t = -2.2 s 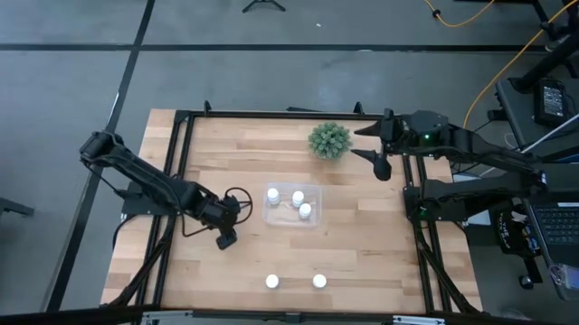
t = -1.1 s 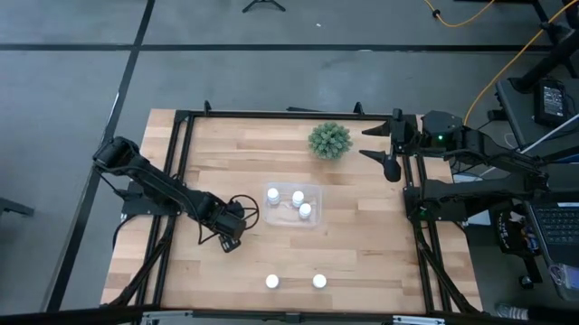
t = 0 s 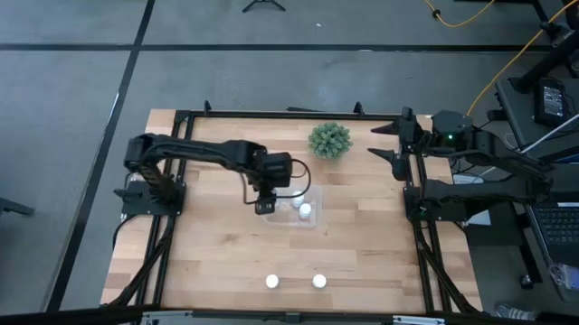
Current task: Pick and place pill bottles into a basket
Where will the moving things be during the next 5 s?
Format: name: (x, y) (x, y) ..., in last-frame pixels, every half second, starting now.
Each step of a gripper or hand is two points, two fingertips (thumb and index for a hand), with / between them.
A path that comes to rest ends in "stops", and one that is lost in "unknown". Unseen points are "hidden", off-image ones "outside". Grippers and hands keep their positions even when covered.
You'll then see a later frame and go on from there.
robot's left gripper: (274, 193)/(274, 203) (276, 207)/(276, 216) (269, 208)/(268, 217) (268, 204)/(268, 213) (269, 200)/(269, 219) (262, 165)/(262, 186) (219, 96)/(238, 112) (173, 91)/(196, 103) (168, 100)/(188, 115) (179, 108)/(196, 124) (182, 108)/(199, 125)
robot's right gripper: (367, 149)/(370, 131) (374, 151)/(377, 133) (374, 151)/(377, 133) (374, 150)/(377, 133) (374, 151)/(377, 133) (375, 154)/(378, 137) (364, 188)/(360, 170) (318, 232)/(319, 214) (306, 279)/(317, 265) (312, 283)/(328, 276) (315, 287)/(331, 281)

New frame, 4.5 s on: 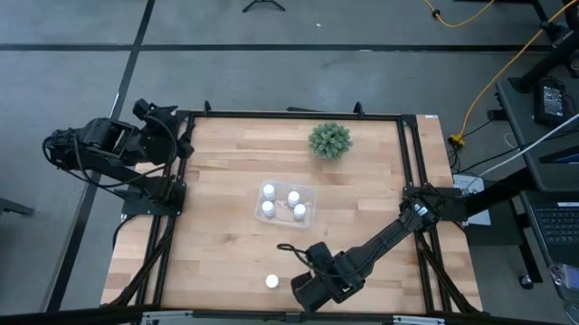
robot's left gripper: (179, 108)/(196, 124) (182, 108)/(199, 125) (186, 109)/(202, 127) (186, 109)/(202, 127) (188, 109)/(203, 128) (188, 109)/(203, 128) (187, 109)/(203, 127) (190, 111)/(207, 128) (195, 113)/(212, 130) stops
robot's right gripper: (312, 283)/(328, 276) (315, 287)/(331, 281) (312, 286)/(328, 279) (312, 287)/(327, 280) (314, 285)/(323, 281) (312, 270)/(321, 265) (296, 226)/(302, 218) (284, 206)/(288, 197) (285, 219)/(288, 210) (286, 226)/(290, 218) (288, 225)/(291, 216)

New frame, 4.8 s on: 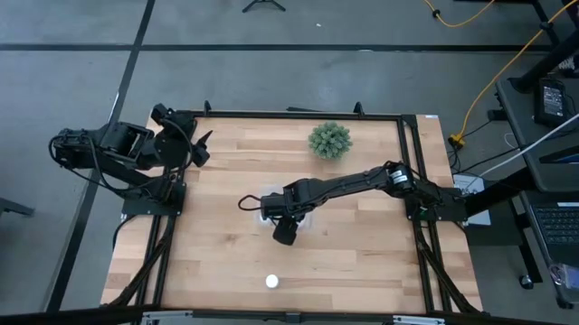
robot's right gripper: (287, 225)/(291, 217) (290, 226)/(293, 218) (288, 226)/(292, 218) (289, 225)/(292, 217) (290, 232)/(294, 222) (286, 238)/(291, 224) (282, 228)/(287, 213) (285, 212)/(291, 197) (287, 211)/(293, 196) (285, 212)/(291, 198) (289, 214)/(296, 200)

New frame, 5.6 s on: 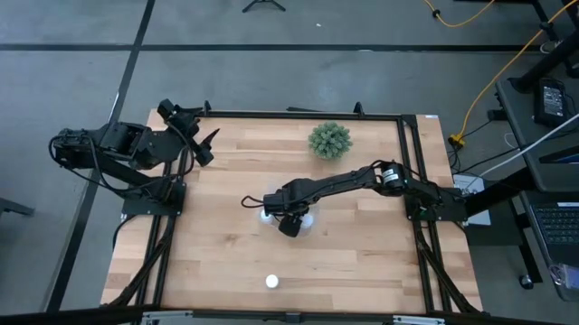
white pill bottle: hidden hidden hidden hidden (260, 163) (253, 175) (233, 170) (245, 151) (283, 135) (312, 125) (326, 125)
robot's left gripper: (204, 109)/(219, 128) (204, 109)/(219, 128) (204, 109)/(219, 129) (207, 113)/(221, 133) (213, 130)/(226, 148) (213, 125)/(226, 143) (211, 124)/(224, 142) (214, 129)/(226, 148) (218, 133)/(227, 153) stops
robot's right gripper: (295, 219)/(301, 206) (295, 217)/(299, 209) (286, 208)/(290, 199) (282, 194)/(286, 185) (272, 177)/(278, 169) (258, 177)/(264, 171) (265, 179)/(266, 179) (275, 182)/(277, 180) (294, 171)/(301, 162) (295, 159)/(304, 149) (317, 119)/(327, 111)

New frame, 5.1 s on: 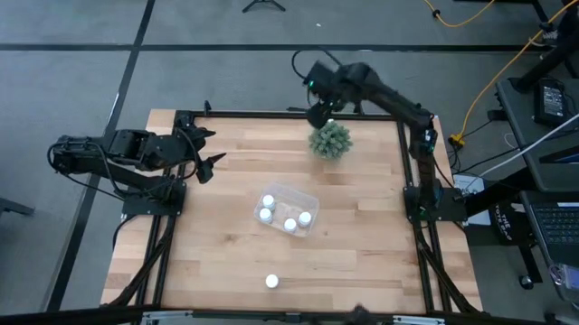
white pill bottle: (329, 125) (323, 127) (316, 130) (314, 131) hidden hidden hidden hidden hidden hidden hidden
human hand: outside outside outside (331, 304)/(340, 291) (325, 301)/(336, 289) (324, 294)/(336, 281) (325, 291)/(337, 278) (324, 291)/(336, 278) (322, 291)/(335, 280) (319, 296)/(331, 287) (316, 302)/(327, 292)
robot's left gripper: (216, 134)/(226, 153) (206, 119)/(222, 134) (196, 110)/(215, 122) (199, 112)/(217, 125) stops
robot's right gripper: (321, 113)/(331, 104) (332, 91)/(336, 80) (315, 100)/(319, 91) (305, 120)/(308, 111) (307, 135)/(309, 126) (308, 133)/(311, 120) (312, 132)/(314, 119) (311, 137)/(314, 125) (310, 135)/(312, 126) (310, 138)/(312, 131) (305, 137)/(306, 131)

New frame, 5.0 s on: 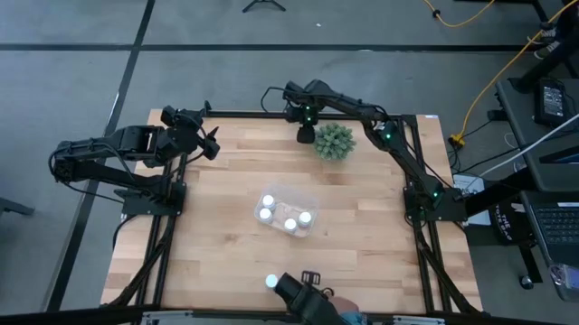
white pill bottle: hidden hidden (253, 154) (245, 164) (248, 180) (279, 194) (289, 194) (277, 188) (271, 178) (267, 172) (263, 169)
robot's left gripper: (201, 113)/(218, 127) (201, 113)/(218, 127) (203, 118)/(219, 132) (205, 123)/(217, 141) (205, 129)/(213, 148) (207, 132)/(214, 151) (211, 133)/(217, 153) (225, 138)/(228, 161) (243, 144)/(245, 166) (258, 150)/(258, 174) (259, 152)/(258, 175)
robot's right gripper: (305, 137)/(306, 131) (288, 122)/(290, 114) (260, 139)/(261, 129) (233, 175)/(234, 165) (238, 184)/(242, 174) (271, 194)/(277, 187) (282, 193)/(289, 188) (270, 188)/(275, 180) (258, 179)/(263, 170) (258, 175)/(264, 165) (255, 166)/(261, 156)

